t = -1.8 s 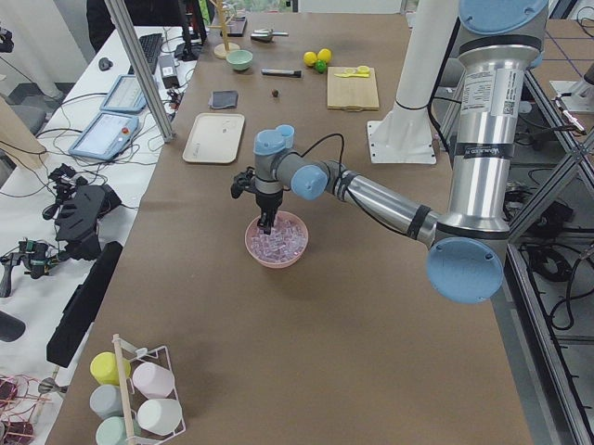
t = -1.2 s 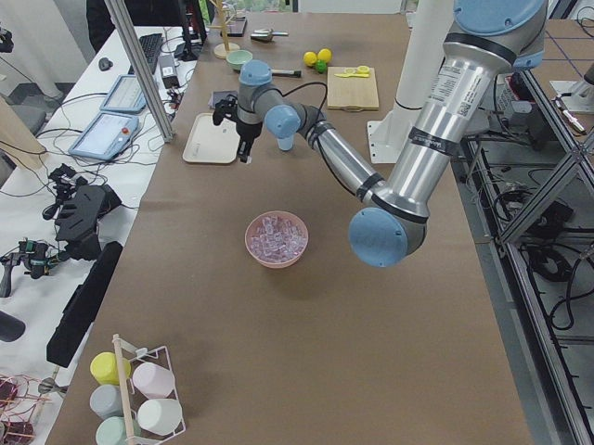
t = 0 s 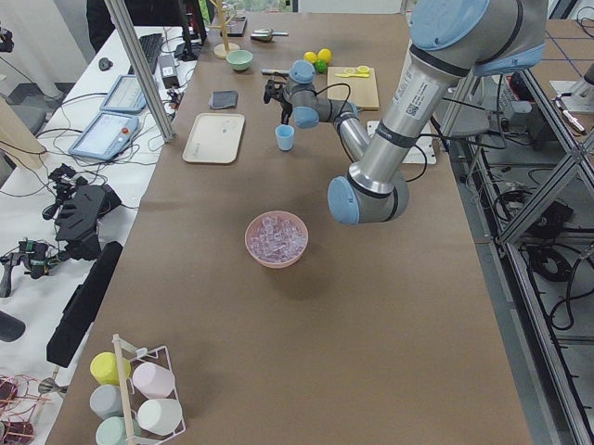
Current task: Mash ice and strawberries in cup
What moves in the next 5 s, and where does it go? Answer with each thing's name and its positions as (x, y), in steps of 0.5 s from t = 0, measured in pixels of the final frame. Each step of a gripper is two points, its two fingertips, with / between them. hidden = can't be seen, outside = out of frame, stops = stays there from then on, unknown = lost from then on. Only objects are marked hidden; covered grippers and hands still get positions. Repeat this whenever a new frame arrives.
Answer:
robot's left gripper: (282, 123)/(283, 119) (285, 128)/(286, 123) (283, 132)/(285, 124) (270, 135)/(275, 117) (250, 155)/(260, 135) (256, 202)/(266, 180) (268, 224)/(268, 199) (274, 241)/(274, 218) (281, 248)/(280, 226) (289, 250)/(287, 229) (291, 249)/(289, 232)

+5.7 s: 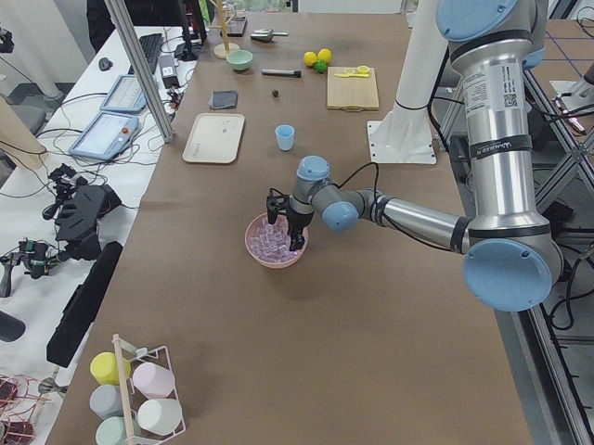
clear ice cube: (295, 248) (295, 248) (295, 248) (295, 248) (281, 241) (272, 222) (275, 179) (279, 136) hidden hidden hidden
robot's left gripper: (291, 251)/(290, 236) (293, 252)/(291, 238) (294, 251)/(292, 239) (293, 249)/(292, 242) (288, 245)/(287, 238) (258, 225)/(258, 218) (245, 158)/(245, 152) (271, 129)/(271, 124) (289, 127)/(288, 122) (289, 130)/(288, 125) (287, 134)/(286, 119)

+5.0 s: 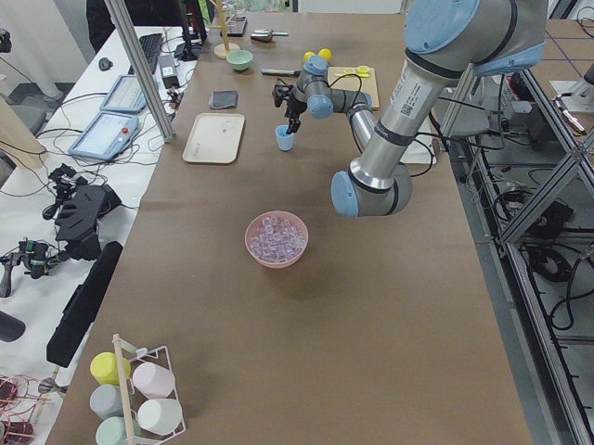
small red strawberry: hidden hidden hidden (275, 93) (275, 93) (275, 93) (275, 94) (271, 92) (266, 88) (273, 99) (283, 114)
robot's left gripper: (287, 134)/(286, 119) (275, 127)/(274, 109) (238, 134)/(241, 116) (209, 171)/(221, 150) (194, 210)/(206, 186) (191, 219)/(203, 193) (190, 218)/(202, 193) (188, 216)/(200, 191) (187, 215)/(199, 190) (189, 219)/(201, 194) (196, 242)/(205, 214)
robot's right gripper: (288, 10)/(291, 4) (272, 7)/(274, 0) (264, 31)/(266, 23) (268, 62)/(269, 54) (276, 80)/(276, 72) (279, 94)/(278, 85) (276, 100)/(275, 90) (276, 99)/(275, 94) (269, 93)/(269, 90) (271, 97)/(270, 93) (283, 119)/(282, 115)

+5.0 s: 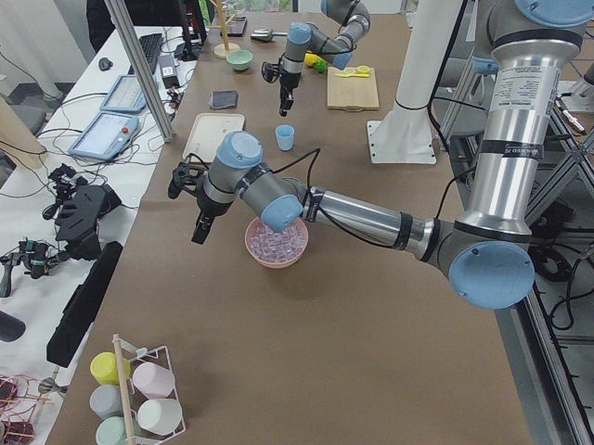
small red strawberry: (283, 114) (284, 120) (285, 127) (286, 132) hidden hidden hidden hidden hidden hidden hidden
robot's left gripper: (195, 241)/(205, 213) (197, 253)/(206, 224) (197, 256)/(206, 227) (198, 257)/(206, 228) (201, 260)/(208, 231) (202, 262)/(209, 234) (200, 260)/(208, 232) (198, 257)/(207, 229) stops
robot's right gripper: (283, 118)/(282, 114) (280, 130)/(278, 125) (282, 133)/(280, 128) (284, 131)/(281, 119) (264, 92)/(265, 81) (265, 60)/(267, 51) (262, 65)/(266, 56) (264, 72)/(267, 63) (268, 79)/(271, 70) stops

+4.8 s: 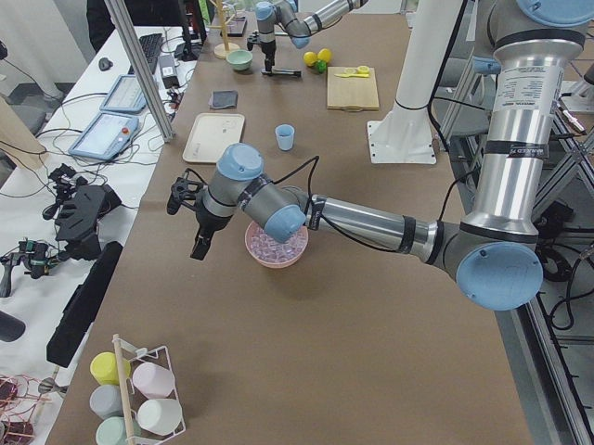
steel muddler with black tip: (281, 72) (281, 72) (277, 70) (268, 62) (264, 59) (271, 69) (276, 77) (278, 83) (279, 89) (280, 95) (278, 100)
robot's left gripper: (194, 257)/(203, 229) (194, 257)/(203, 229) (196, 259)/(204, 231) (197, 263)/(205, 234) (209, 302)/(212, 270) (234, 333)/(231, 299) (242, 352)/(237, 317) (246, 362)/(240, 327) (246, 367)/(239, 332) (248, 371)/(240, 336) (246, 376)/(239, 341)
robot's right gripper: (271, 79)/(274, 69) (272, 79)/(274, 72) (268, 78)/(269, 75) (256, 64)/(257, 61) (252, 58)/(251, 56) (261, 67)/(258, 66) (269, 76)/(264, 75) (273, 85)/(269, 84) (264, 79)/(261, 77) (272, 88)/(269, 86) (273, 92)/(269, 90)

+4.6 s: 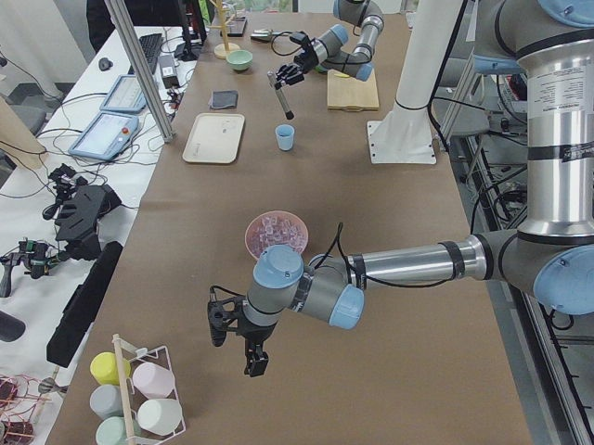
steel muddler with black tip: (280, 95) (278, 100) (275, 105) (273, 110) (275, 114) (277, 118) (275, 112) (274, 107) (275, 112) (276, 116) (271, 109)
robot's left gripper: (248, 372)/(240, 336) (246, 376)/(239, 341) (244, 379)/(236, 343) (238, 379)/(231, 344) stops
robot's right gripper: (274, 89)/(270, 87) (272, 93)/(269, 90) (267, 100)/(264, 97) (266, 105)/(263, 101) (268, 109)/(265, 106) (270, 112)/(267, 109) (269, 105)/(266, 102) (266, 100)/(263, 97) (267, 104)/(264, 101) (270, 111)/(267, 108) (270, 113)/(267, 109)

